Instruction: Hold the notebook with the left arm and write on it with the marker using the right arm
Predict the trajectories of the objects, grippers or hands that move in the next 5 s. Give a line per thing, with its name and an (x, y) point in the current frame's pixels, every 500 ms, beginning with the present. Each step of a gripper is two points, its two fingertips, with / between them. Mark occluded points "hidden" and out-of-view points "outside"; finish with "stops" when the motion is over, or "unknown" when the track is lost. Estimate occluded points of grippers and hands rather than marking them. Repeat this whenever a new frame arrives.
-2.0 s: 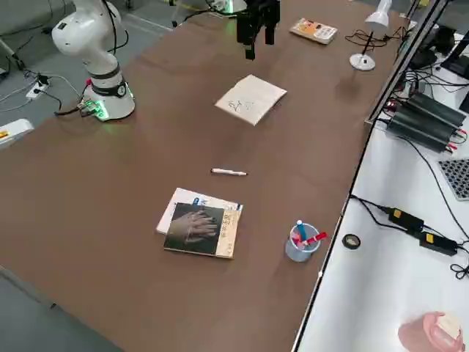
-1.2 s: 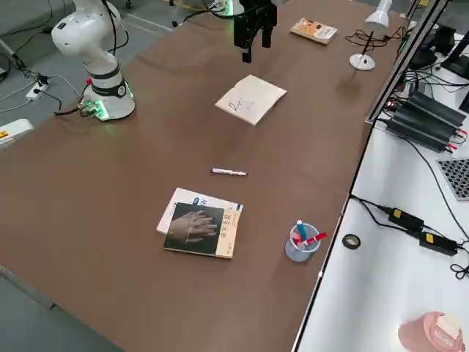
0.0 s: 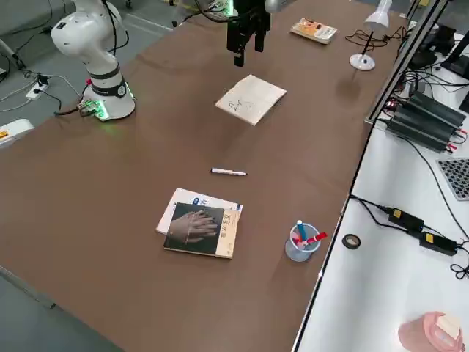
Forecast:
robot's left gripper: outside outside outside outside (287, 19)/(293, 11) (283, 35)/(289, 26) (284, 45)/(290, 36) (279, 53)/(285, 44) (272, 58)/(279, 48) (268, 67)/(275, 58) (264, 73)/(271, 64)
robot's right gripper: (240, 65)/(258, 51) (240, 64)/(258, 50) (240, 63)/(257, 50) (237, 66)/(255, 53) (236, 69)/(253, 56) (236, 70)/(253, 56) (235, 72)/(252, 58) (235, 72)/(252, 58) (235, 72)/(252, 58) (234, 74)/(250, 60) (234, 76)/(248, 62)

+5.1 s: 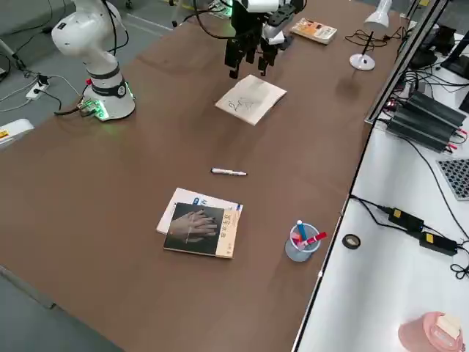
robot's left gripper: (263, 74)/(271, 65) (265, 78)/(273, 69) (266, 80)/(274, 71) (269, 82)/(277, 74) (269, 84)/(278, 75) (272, 86)/(280, 78) stops
robot's right gripper: (235, 76)/(249, 62) (241, 72)/(259, 58) (245, 60)/(265, 47) (245, 60)/(265, 47) (244, 60)/(265, 48) (244, 61)/(264, 48) (244, 61)/(264, 48) (244, 63)/(264, 50) (244, 81)/(257, 66) (243, 107)/(247, 89) (242, 143)/(243, 121)

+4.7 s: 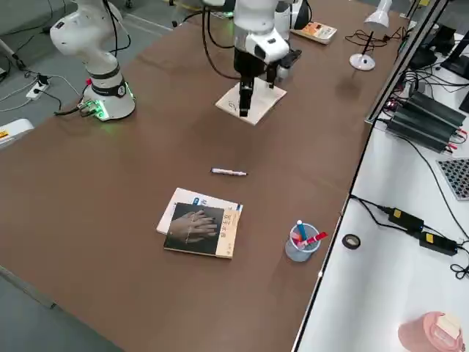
robot's right gripper: (244, 118)/(245, 98) (238, 155)/(240, 133) (230, 167)/(231, 147) (227, 171)/(225, 151) (224, 179)/(223, 160) (220, 182)/(219, 163) (219, 182)/(218, 163) (219, 182)/(218, 163) (219, 181)/(219, 163) (220, 180)/(220, 163) (220, 178)/(221, 171)

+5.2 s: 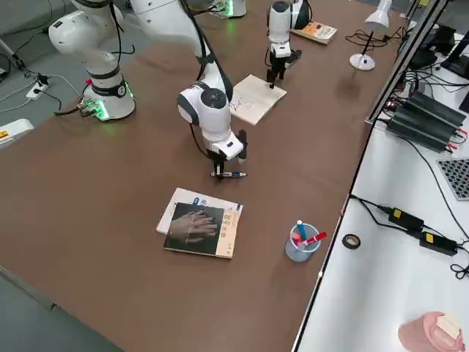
white marker pen: (229, 175) (232, 169) (235, 164) (243, 148) (253, 126) hidden hidden hidden hidden hidden hidden
robot's right gripper: (220, 177)/(221, 173) (220, 177)/(221, 173) (225, 166)/(226, 163) (234, 151)/(236, 148) (244, 126)/(247, 123) (253, 99)/(256, 97) (255, 84)/(259, 82) (249, 84)/(253, 83) (243, 86)/(246, 85) stops

